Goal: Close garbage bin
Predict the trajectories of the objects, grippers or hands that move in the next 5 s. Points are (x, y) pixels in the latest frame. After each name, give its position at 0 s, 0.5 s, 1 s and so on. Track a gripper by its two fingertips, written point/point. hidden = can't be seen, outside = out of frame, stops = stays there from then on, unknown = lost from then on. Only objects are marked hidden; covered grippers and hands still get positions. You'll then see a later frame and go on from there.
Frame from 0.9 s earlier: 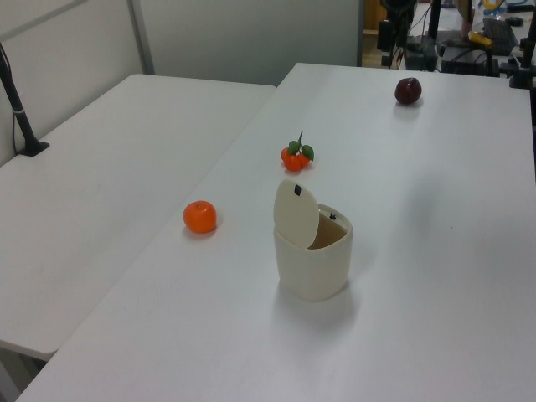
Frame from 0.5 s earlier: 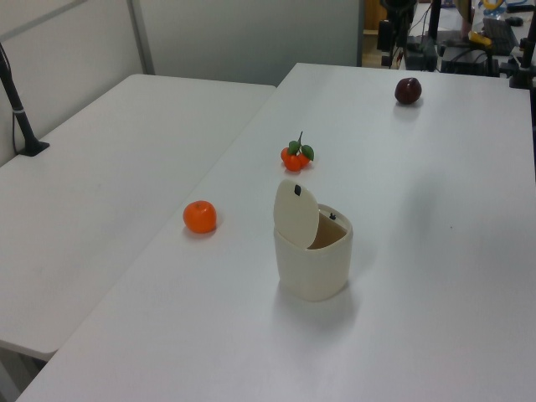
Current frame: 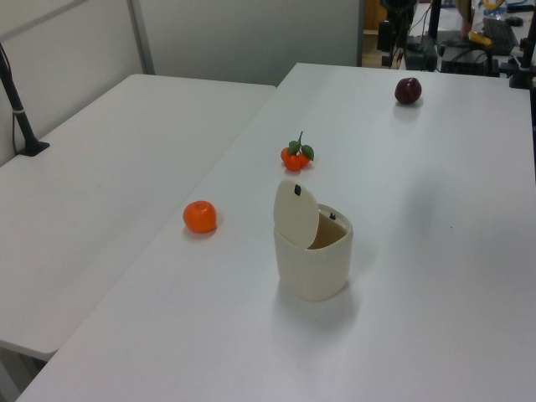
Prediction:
cream garbage bin lid: (296, 214) (296, 214) (296, 214) (296, 214) (296, 214) (296, 214) (296, 214) (296, 214) (300, 214) (310, 218) (313, 226)
gripper: (401, 48)/(388, 65) (396, 59)/(392, 65) (394, 62)/(394, 62) (384, 68)/(384, 68) (319, 103)/(319, 103) (284, 132)/(284, 132) (274, 165)/(274, 165) (276, 180)/(276, 180) (300, 196)/(301, 196) (313, 200)/(313, 200) (319, 216)/(319, 217)

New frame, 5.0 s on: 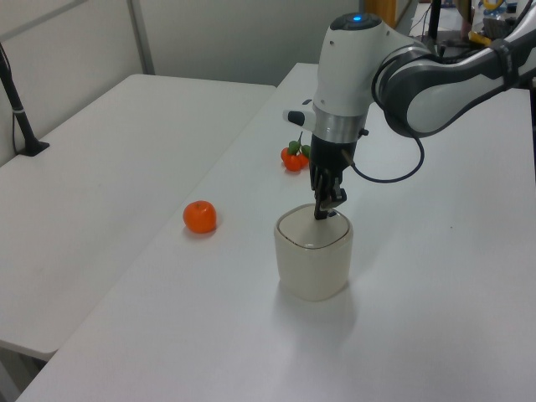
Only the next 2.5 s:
gripper: (319, 216)/(320, 217) (321, 217)/(321, 218) (321, 217)/(321, 218) (318, 211)/(318, 211) (330, 140)/(330, 140) (378, 84)/(378, 84)

